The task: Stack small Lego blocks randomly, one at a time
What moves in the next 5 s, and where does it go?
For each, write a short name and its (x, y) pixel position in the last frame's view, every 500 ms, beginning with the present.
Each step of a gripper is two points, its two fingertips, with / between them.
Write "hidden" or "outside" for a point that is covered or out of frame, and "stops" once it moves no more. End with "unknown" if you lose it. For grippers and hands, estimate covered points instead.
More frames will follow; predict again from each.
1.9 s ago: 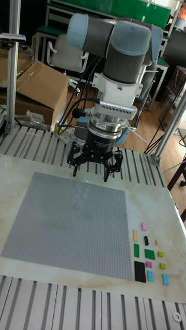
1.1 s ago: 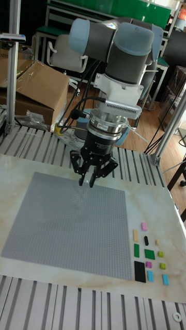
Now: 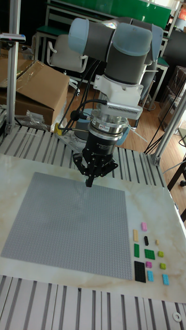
black two-finger gripper: (87, 186)/(90, 186) (91, 191)/(97, 192) (95, 197)/(103, 198) (100, 204)/(109, 205) (107, 217)/(117, 218) (116, 227)/(126, 228) (125, 237)/(135, 239) (132, 246)/(142, 248) (133, 250)/(145, 251) (135, 254)/(146, 256) (135, 255)/(146, 256)

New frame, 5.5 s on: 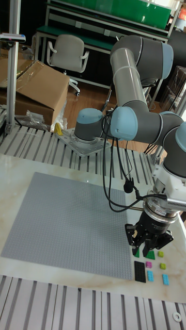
black two-finger gripper: (134, 255)/(144, 256) (133, 254)/(142, 255) (131, 253)/(141, 255) (131, 253)/(140, 255) (131, 254)/(140, 255) (131, 254)/(140, 255) (131, 254)/(140, 255) (131, 254)/(140, 256) (135, 257)/(147, 259) (138, 260)/(151, 261) (138, 261)/(152, 263)

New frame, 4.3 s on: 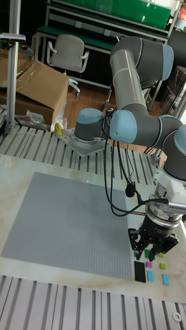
black two-finger gripper: (138, 259)/(151, 260) (138, 261)/(152, 262) (138, 262)/(153, 265) (138, 265)/(152, 268) (136, 270)/(150, 273) (136, 273)/(149, 276) (134, 273)/(148, 276) (133, 273)/(146, 276) (134, 271)/(147, 274) (135, 270)/(148, 273) (136, 271)/(150, 273)

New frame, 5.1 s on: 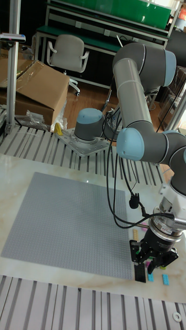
black two-finger gripper: (136, 271)/(150, 273) (137, 273)/(151, 276) (136, 274)/(150, 277) (136, 274)/(149, 277) (135, 275)/(149, 278) (135, 274)/(148, 278) stops

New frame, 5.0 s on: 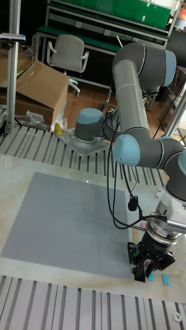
large black Lego plate: (139, 271) (139, 271) (139, 271) (140, 271) (140, 267) (140, 263) (136, 261) (130, 259) (124, 256) (118, 255) (111, 253)
black two-finger gripper: (134, 273)/(147, 277) (134, 273)/(147, 276) (134, 274)/(147, 277) (134, 275)/(147, 278) (134, 271)/(146, 274) (134, 268)/(146, 270) (130, 266)/(142, 268) (124, 263)/(136, 266) (118, 260)/(130, 263) (111, 259)/(124, 262) (105, 258)/(118, 260)

